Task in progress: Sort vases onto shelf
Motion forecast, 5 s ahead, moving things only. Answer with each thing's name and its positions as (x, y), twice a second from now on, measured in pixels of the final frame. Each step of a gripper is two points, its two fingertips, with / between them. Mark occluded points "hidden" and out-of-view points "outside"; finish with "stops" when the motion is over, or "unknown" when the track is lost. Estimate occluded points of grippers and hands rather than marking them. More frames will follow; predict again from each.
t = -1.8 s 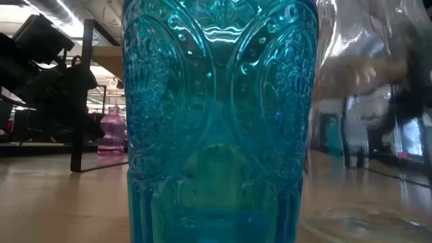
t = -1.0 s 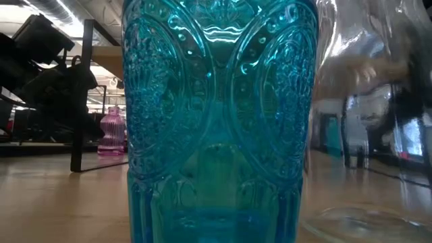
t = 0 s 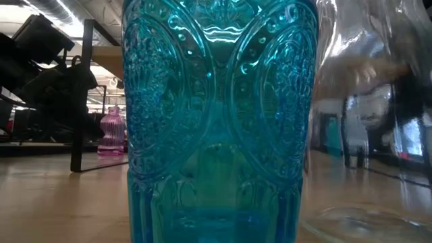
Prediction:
left gripper: (105, 135)/(101, 132) (105, 135)/(101, 132) (105, 135)/(101, 132) (105, 135)/(101, 132) (105, 135)/(102, 132) (110, 115)/(107, 113) (127, 64)/(122, 63) outside outside outside outside

